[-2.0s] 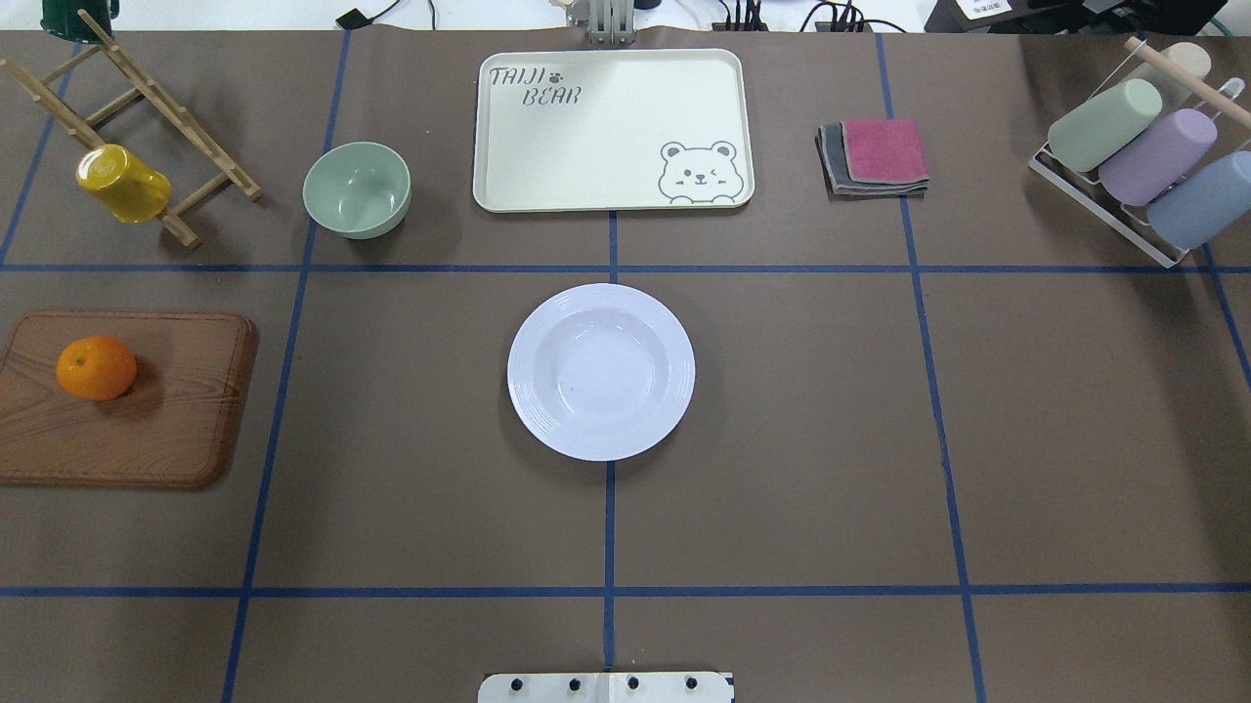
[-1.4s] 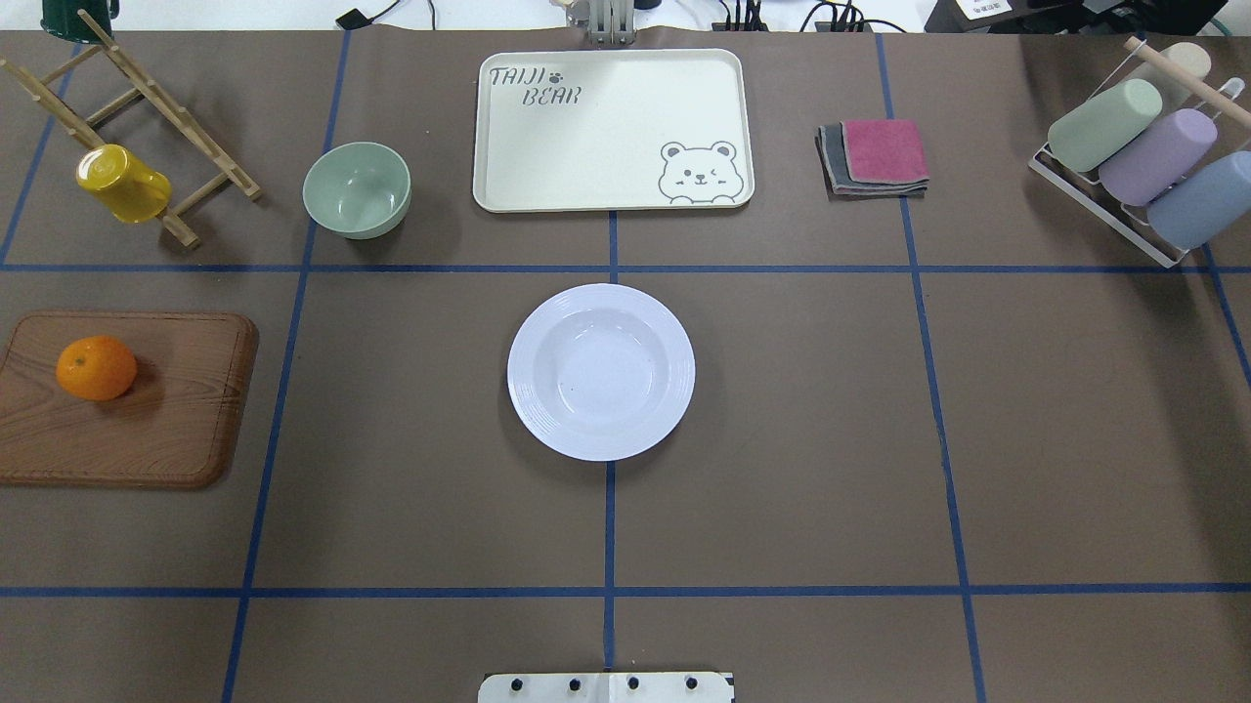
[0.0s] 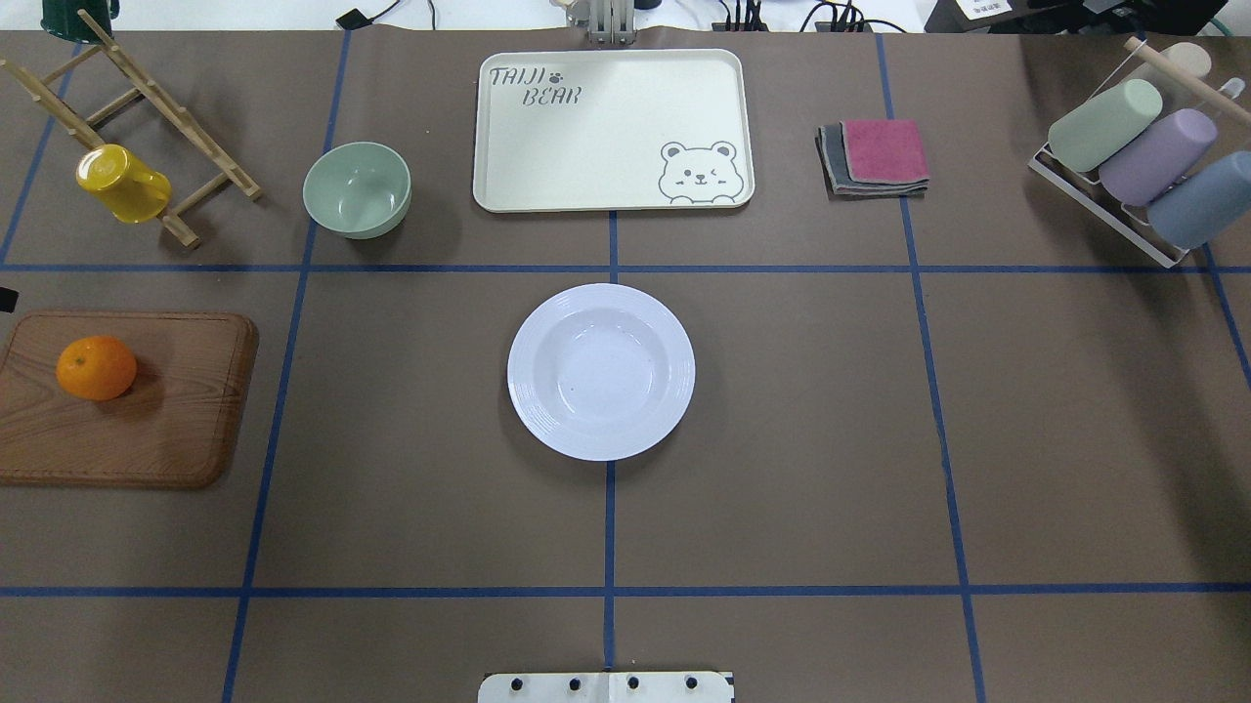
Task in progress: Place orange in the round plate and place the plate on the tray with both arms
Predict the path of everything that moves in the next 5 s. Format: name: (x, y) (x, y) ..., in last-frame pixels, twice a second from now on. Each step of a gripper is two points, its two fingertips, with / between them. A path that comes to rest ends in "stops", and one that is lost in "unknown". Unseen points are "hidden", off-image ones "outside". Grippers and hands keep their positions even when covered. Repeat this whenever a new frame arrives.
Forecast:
orange: (96, 367) (96, 367) (96, 367) (96, 366) (97, 363) (141, 345) (221, 315) (305, 286) (495, 310) (591, 347) (608, 370)
robot's left gripper: outside/(2, 300) (16, 327)/(87, 340) (52, 340)/(122, 354) (73, 348)/(137, 363) (84, 350)/(136, 363) (119, 316)/(173, 327) (132, 271)/(191, 281) (290, 271)/(354, 278) (496, 289)/(557, 290) (572, 341)/(630, 343) (579, 353)/(651, 357)

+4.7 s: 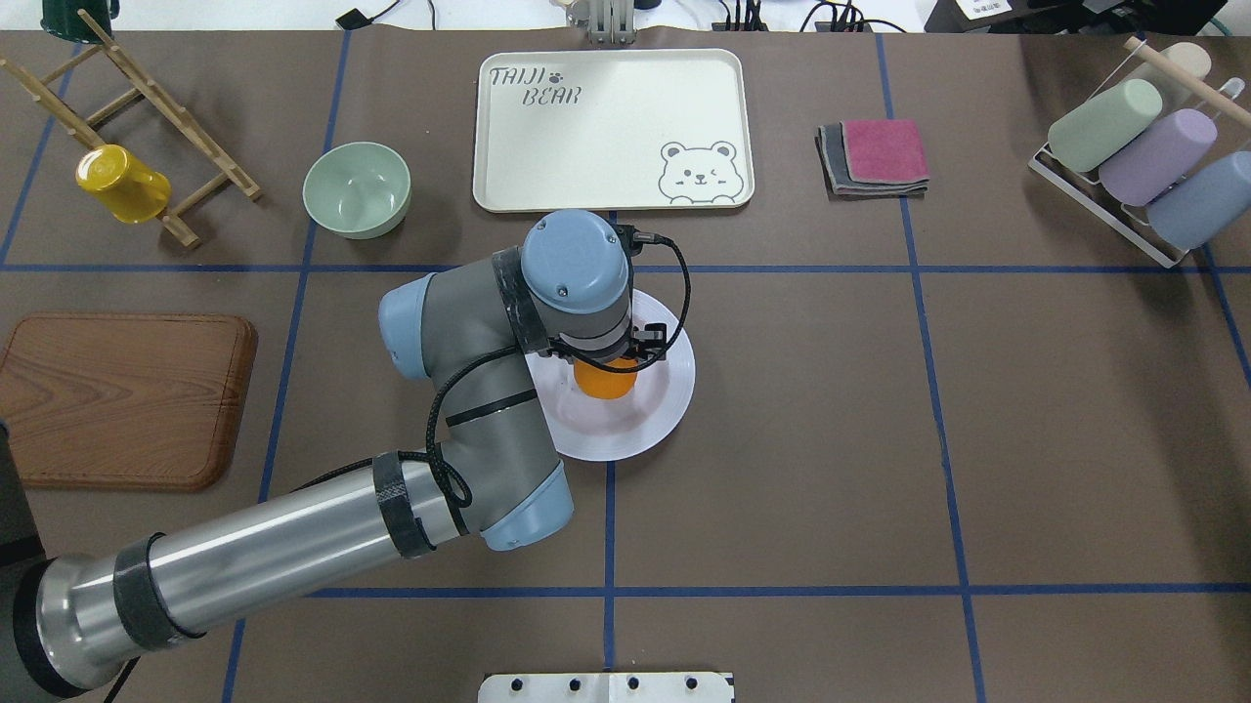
robot's left gripper: (580, 354)/(638, 356) (560, 326)/(635, 332) (304, 217)/(378, 241) outside/(19, 188) outside outside outside stops
robot's right gripper: outside outside (1249, 268)/outside (1031, 258)/(1093, 290) (845, 309)/(893, 352) (714, 374)/(752, 414) (678, 393)/(711, 429) (656, 389)/(685, 421) (650, 386)/(671, 410) (653, 387)/(668, 404) (646, 367)/(651, 375)

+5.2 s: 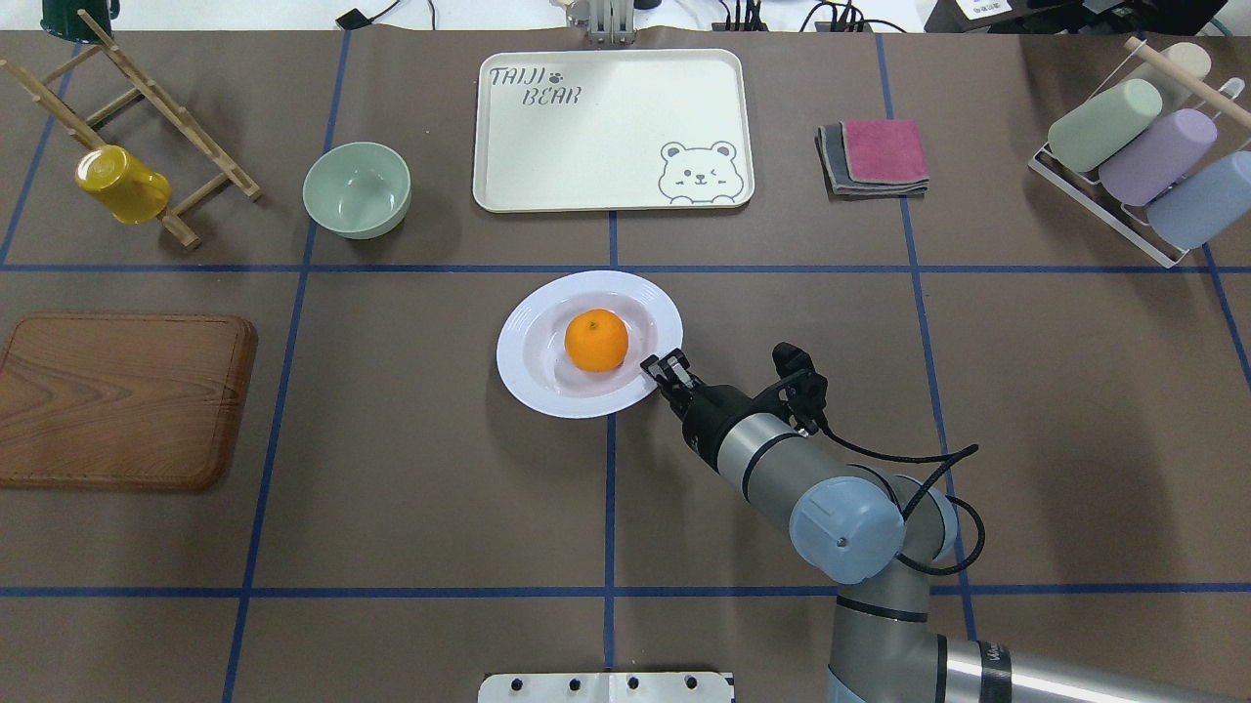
orange: (596, 340) (593, 263) (599, 175) (606, 106) (610, 75) (611, 92) stops
white round plate: (590, 344) (597, 288) (603, 201) (606, 127) (609, 94) (610, 113) stops
robot's right gripper: (649, 354)/(651, 359) (660, 310)/(661, 313) (661, 224)/(662, 227) (644, 126)/(644, 129) (643, 112)/(644, 117) (646, 147)/(665, 186) (701, 138)/(758, 178) (896, 99)/(966, 115) (1162, 127)/(1235, 123) outside outside

